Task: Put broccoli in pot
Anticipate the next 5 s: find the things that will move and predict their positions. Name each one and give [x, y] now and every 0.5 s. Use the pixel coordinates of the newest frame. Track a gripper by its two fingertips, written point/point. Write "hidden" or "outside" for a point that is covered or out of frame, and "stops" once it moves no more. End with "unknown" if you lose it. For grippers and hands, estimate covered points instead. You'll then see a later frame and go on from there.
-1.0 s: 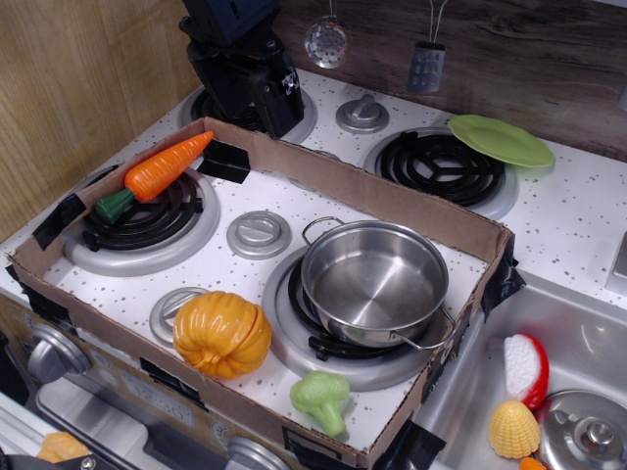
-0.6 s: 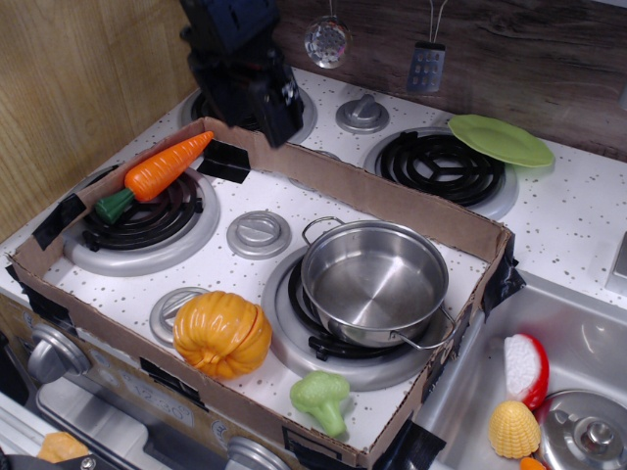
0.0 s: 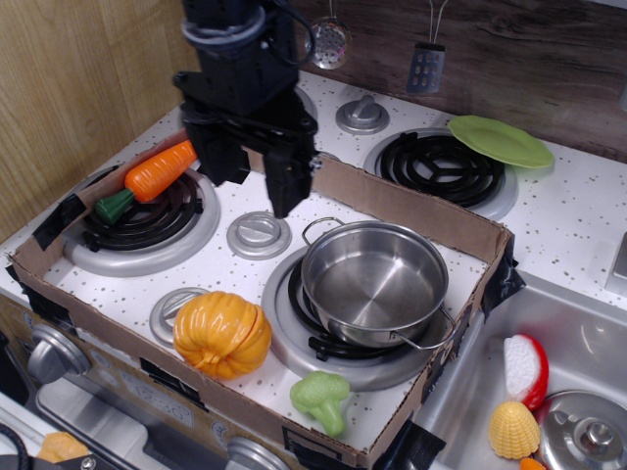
green toy broccoli: [321, 399] [321, 399] [321, 399] [321, 399] [321, 399] [321, 399] [321, 399] [321, 399] [315, 399] [308, 345] [315, 237]
black robot gripper: [219, 186]/[281, 217] [213, 227]/[291, 264] [231, 270]/[315, 310] [254, 306]/[337, 348] [272, 334]/[353, 374] [284, 359]/[363, 397] [278, 375]/[356, 413] [280, 388]/[354, 427] [293, 382]/[342, 410] [289, 328]/[336, 354] [299, 220]/[344, 246]

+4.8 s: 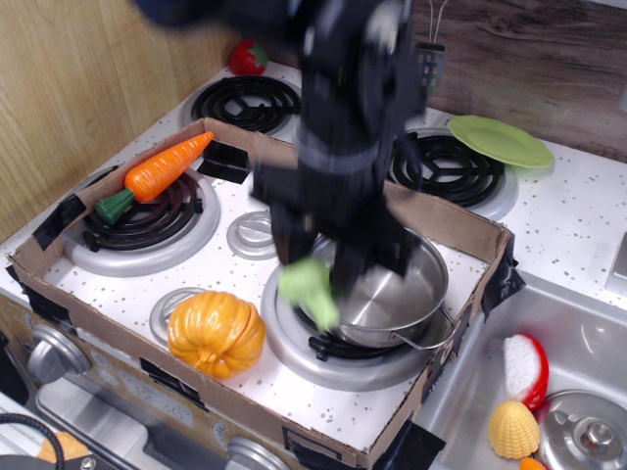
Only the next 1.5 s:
green toy broccoli: [310, 290] [328, 194] [364, 236] [399, 278]
black robot gripper: [292, 270]/[339, 297] [307, 174]/[352, 200] [307, 191]/[362, 223] [307, 209]/[373, 245]

